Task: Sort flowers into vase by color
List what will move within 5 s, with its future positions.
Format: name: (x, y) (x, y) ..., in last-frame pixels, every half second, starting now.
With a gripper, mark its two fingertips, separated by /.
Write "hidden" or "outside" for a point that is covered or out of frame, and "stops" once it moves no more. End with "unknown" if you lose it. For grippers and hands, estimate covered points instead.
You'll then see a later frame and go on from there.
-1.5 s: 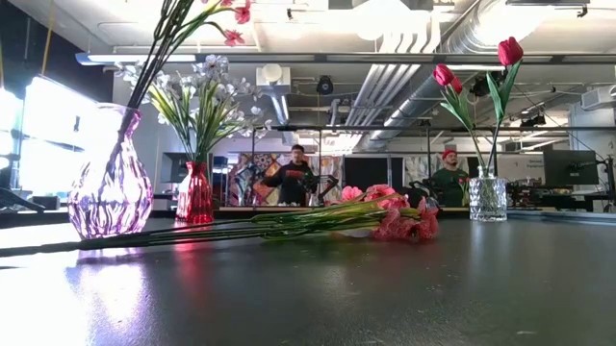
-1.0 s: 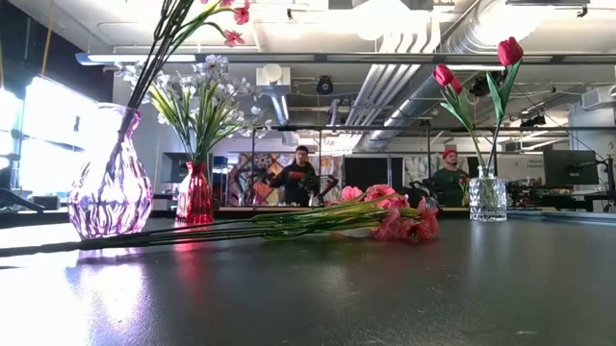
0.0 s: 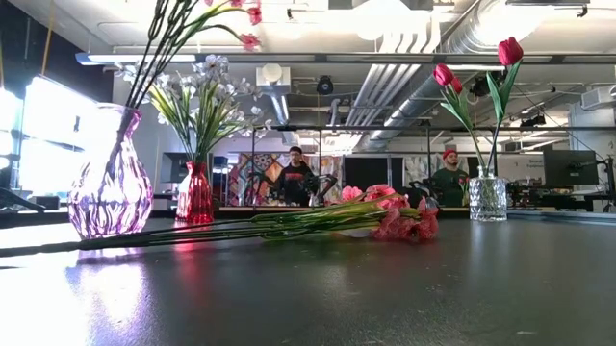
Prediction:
purple glass vase: (112, 175) (112, 175) (112, 175) (112, 175) (112, 175) (114, 174) (115, 174) (115, 174) (116, 174) (118, 173) (125, 175)
pink flower bunch: (169, 56) (166, 57) (162, 58) (159, 59) (159, 60) (151, 62) (142, 63) (135, 60) (123, 61) (114, 58) (133, 58)
pink flower bunch: hidden hidden (64, 10) (60, 30) (75, 33) (97, 36) (118, 41) (129, 53) (119, 57) (109, 56) (130, 58)
right gripper: outside outside outside (295, 63)/(316, 90) (315, 86)/(338, 113) (336, 107)/(358, 130) (353, 123)/(373, 142) (364, 130)/(387, 151) (372, 167)/(403, 193) (308, 203)/(334, 230) (311, 212)/(330, 232)

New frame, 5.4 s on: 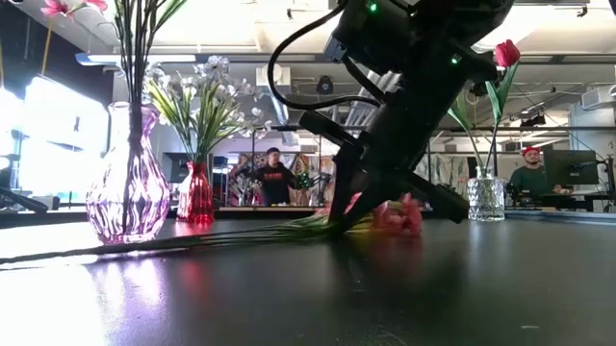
pink flower bunch: (289, 230) (308, 163) (289, 75) (247, 38) (208, 40) (192, 44) (179, 51) (172, 56) stops
left gripper: outside outside outside outside outside outside (99, 47)/(94, 12) (113, 56)/(111, 23) (110, 55)/(109, 21) outside outside
right gripper: (329, 227)/(335, 235) (333, 132)/(339, 135) outside outside outside outside outside outside outside outside (369, 12)/(383, 35)

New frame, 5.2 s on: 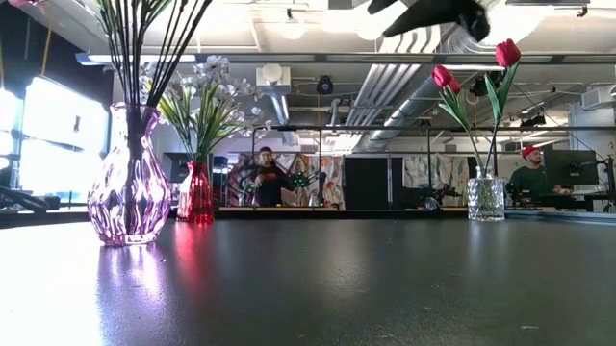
right gripper: (369, 12)/(383, 35) outside outside outside outside outside outside outside outside outside (446, 21)/(447, 27)

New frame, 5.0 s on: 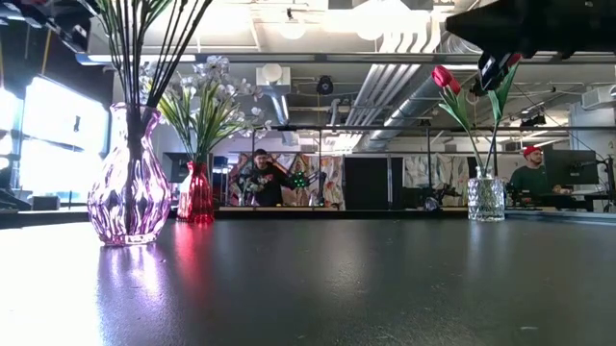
left gripper: (100, 12)/(99, 7) (111, 40)/(110, 35) (144, 86)/(144, 81) (146, 101)/(146, 96) stops
right gripper: (446, 21)/(447, 27) (475, 37)/(475, 42) (484, 62)/(484, 67) (487, 54)/(487, 60) (484, 64)/(485, 70) (484, 72)/(485, 78) (485, 83)/(486, 89) (488, 88)/(488, 94) (499, 69)/(499, 74) (505, 59)/(505, 64) (505, 63)/(505, 69)

